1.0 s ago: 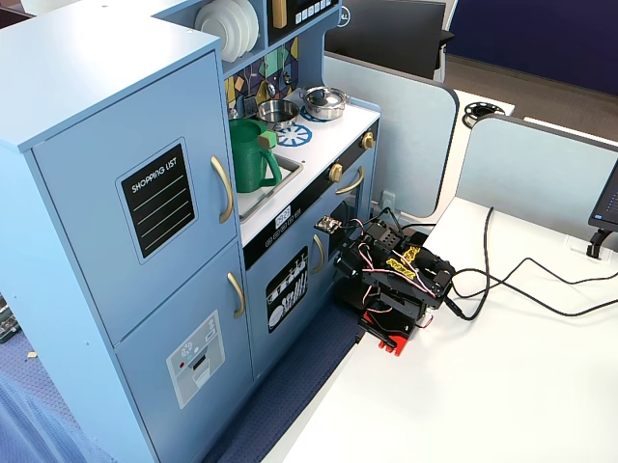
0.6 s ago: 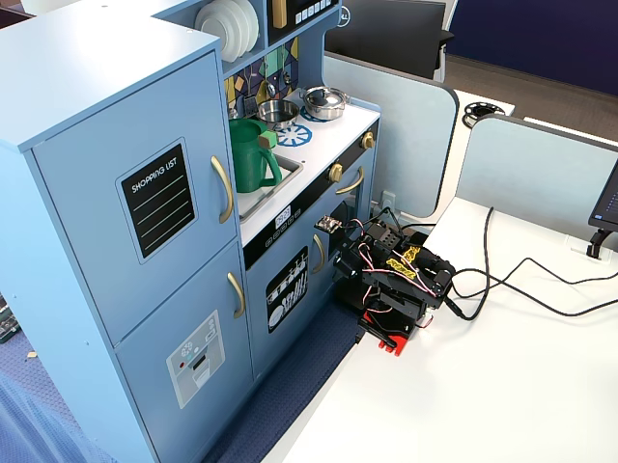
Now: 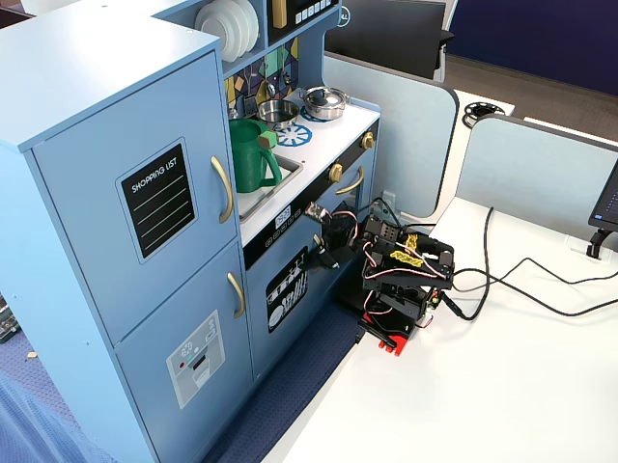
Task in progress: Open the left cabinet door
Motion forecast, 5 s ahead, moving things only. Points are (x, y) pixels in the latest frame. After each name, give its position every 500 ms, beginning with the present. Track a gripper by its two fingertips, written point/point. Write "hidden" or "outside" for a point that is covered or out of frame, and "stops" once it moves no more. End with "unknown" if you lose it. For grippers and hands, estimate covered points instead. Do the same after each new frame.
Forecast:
blue cabinet door with shopping list: (149, 193) (149, 193) (149, 193) (149, 193) (150, 193) (163, 201) (166, 203) (165, 202) (169, 205) (177, 215) (183, 223)
black robot gripper: (302, 273)/(300, 268) (262, 227)/(263, 219) (241, 204)/(244, 191) (232, 200)/(235, 185) (219, 213)/(218, 196) (237, 244)/(231, 222) (266, 227)/(261, 205) (278, 195)/(281, 176) (256, 219)/(255, 198) (266, 219)/(266, 203) (282, 230)/(282, 219)

